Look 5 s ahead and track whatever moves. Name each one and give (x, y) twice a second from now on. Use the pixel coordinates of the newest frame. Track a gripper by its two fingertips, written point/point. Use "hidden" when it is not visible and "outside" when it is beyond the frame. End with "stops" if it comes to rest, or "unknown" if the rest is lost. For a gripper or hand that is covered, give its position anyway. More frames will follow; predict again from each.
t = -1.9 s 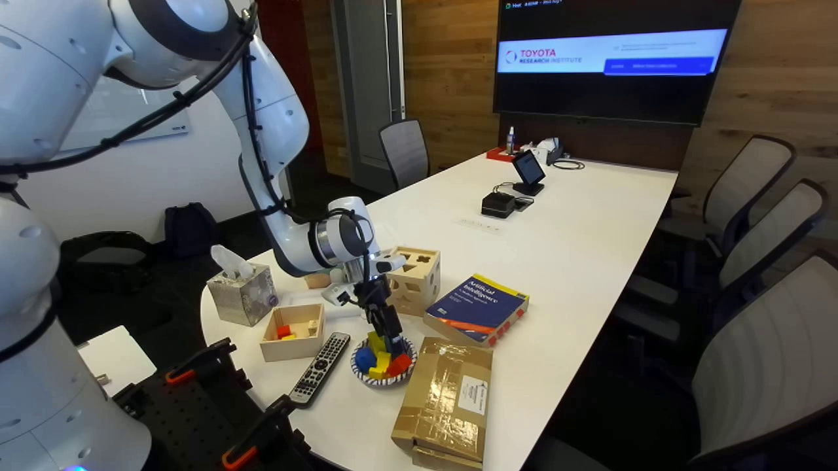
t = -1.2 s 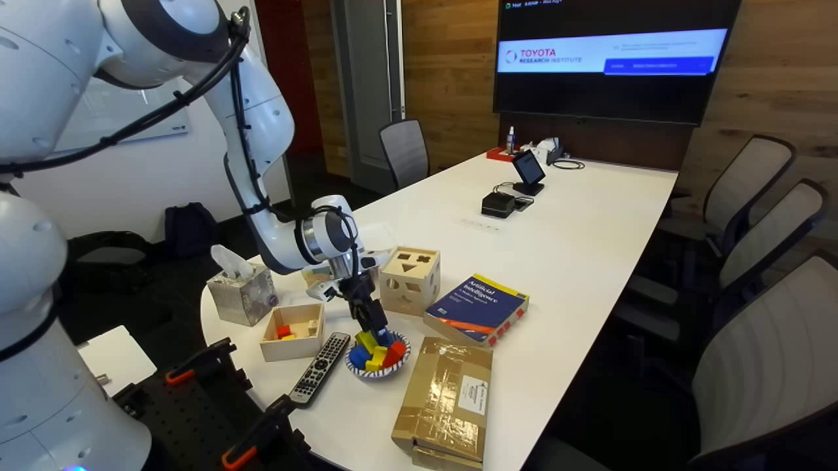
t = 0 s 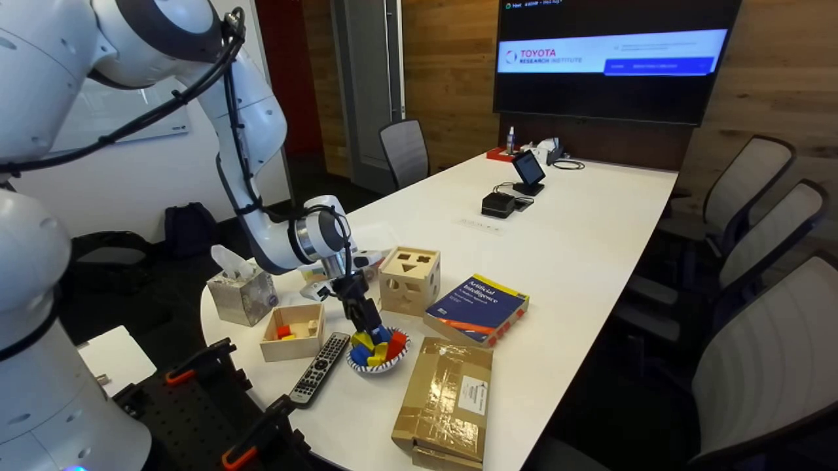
red block: (395, 344) (395, 349) (394, 353) (394, 353) (383, 359) (376, 362) (376, 360) (378, 358) (379, 357) (382, 354) (387, 350)
yellow block: (377, 355) (376, 357) (376, 358) (376, 358) (366, 359) (360, 360) (360, 358) (360, 357) (361, 357) (365, 354) (369, 352)

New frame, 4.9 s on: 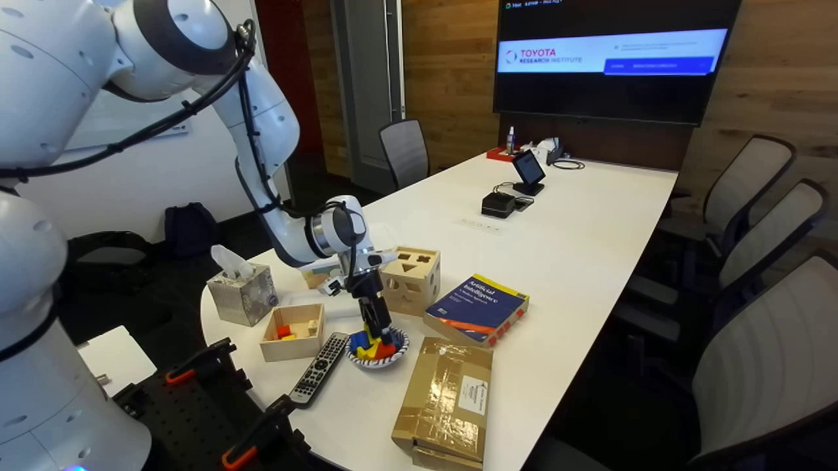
blue and white patterned bowl: (378, 347) (385, 346) (392, 345) stops
blue notched block: (359, 343) (353, 354) (348, 366) stops
red block: (385, 351) (397, 348) (408, 345) stops
yellow block: (368, 352) (378, 351) (388, 350) stops
gripper: (388, 343)/(377, 338) (399, 341)/(390, 340) (400, 344)/(390, 344) (400, 344)/(390, 344) (400, 344)/(390, 344) (403, 337)/(393, 336) (398, 307)/(387, 304) (393, 307)/(381, 304) (390, 308)/(378, 307) (368, 320)/(354, 321) (386, 327)/(372, 325)

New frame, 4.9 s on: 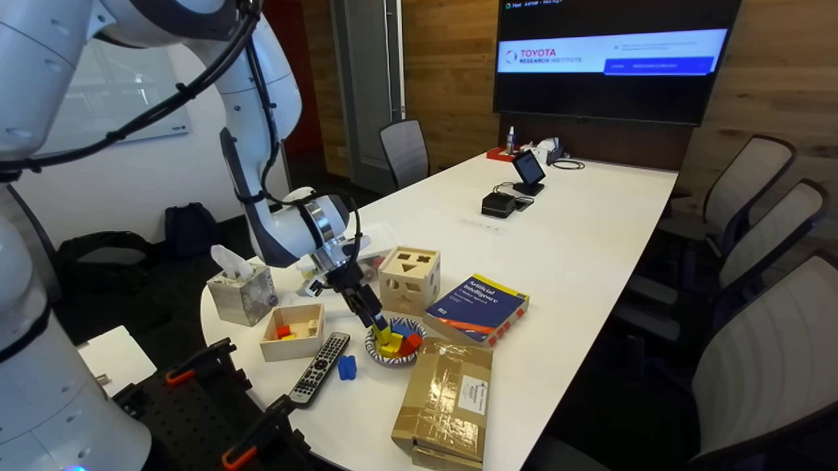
red block: (409, 345) (409, 345) (408, 345) (406, 345) (405, 344) (401, 343) (398, 339) (398, 335) stops
long yellow block: (382, 332) (382, 332) (381, 332) (384, 332) (386, 331) (388, 329) (387, 325) (386, 322) (387, 320) stops
yellow block: (390, 345) (390, 345) (390, 345) (387, 345) (385, 344) (383, 342) (382, 338) (381, 335) stops
gripper: (382, 327)/(368, 325) (383, 328)/(369, 325) (389, 323)/(379, 322) (393, 321)/(384, 321) (393, 322)/(384, 321) (393, 322)/(384, 322) (395, 324)/(388, 322) (398, 324)/(390, 323) (398, 322)/(391, 322) (397, 299)/(390, 299) (394, 292)/(387, 292)

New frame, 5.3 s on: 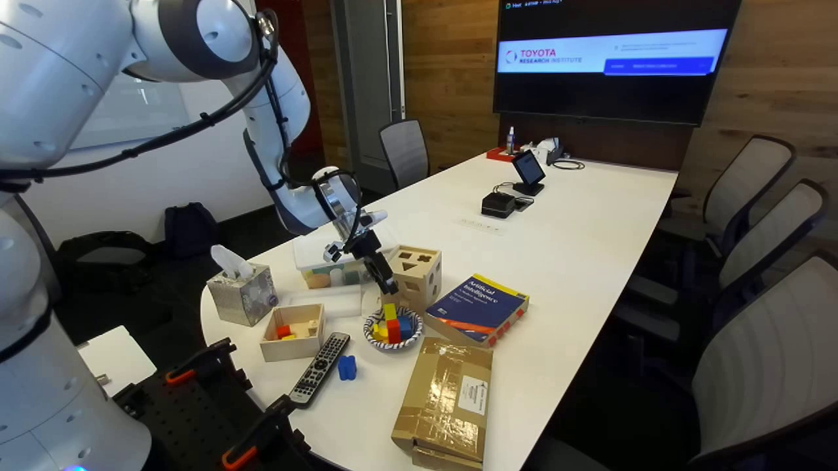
gripper: (394, 292)/(387, 292) (394, 297)/(386, 296) (392, 314)/(384, 314) (393, 313)/(385, 313) (393, 314)/(385, 314) (394, 318)/(385, 316) stops

